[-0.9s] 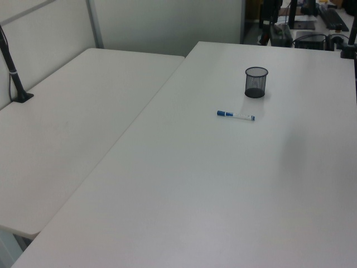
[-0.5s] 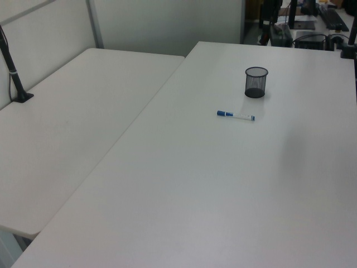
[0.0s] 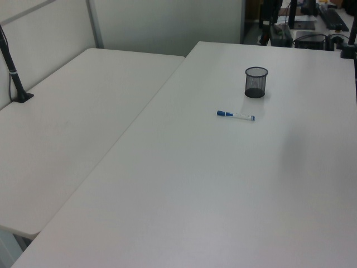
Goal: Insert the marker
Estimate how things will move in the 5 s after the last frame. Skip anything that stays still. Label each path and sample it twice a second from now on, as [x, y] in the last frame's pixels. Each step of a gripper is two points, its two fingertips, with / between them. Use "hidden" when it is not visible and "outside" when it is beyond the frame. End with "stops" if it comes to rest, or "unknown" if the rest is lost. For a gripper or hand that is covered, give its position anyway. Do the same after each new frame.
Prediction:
blue and white marker: [236, 116] [236, 116] [236, 116] [236, 116] [236, 116] [236, 116] [236, 116] [235, 114] [239, 86] [254, 50] [259, 49]
gripper: [273, 23]/[266, 32] [272, 30]/[266, 40] [250, 53]/[246, 65] [232, 73]/[228, 87] [232, 88]/[229, 102] [226, 104]/[220, 115] [224, 111]/[220, 117] [223, 113]/[222, 116] [223, 86]/[221, 89] [242, 44]/[241, 45] [246, 43]/[244, 45]

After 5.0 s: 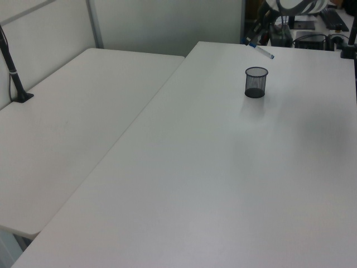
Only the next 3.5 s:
blue and white marker: [259, 49] [249, 58] [248, 66] [252, 74] [254, 76] stops
gripper: [246, 43]/[244, 45] [239, 52]/[237, 54] [239, 58]/[237, 61] [241, 60]/[237, 64] [248, 49]/[238, 58] [271, 32]/[263, 38] [292, 19]/[286, 20] [280, 26]/[271, 34]

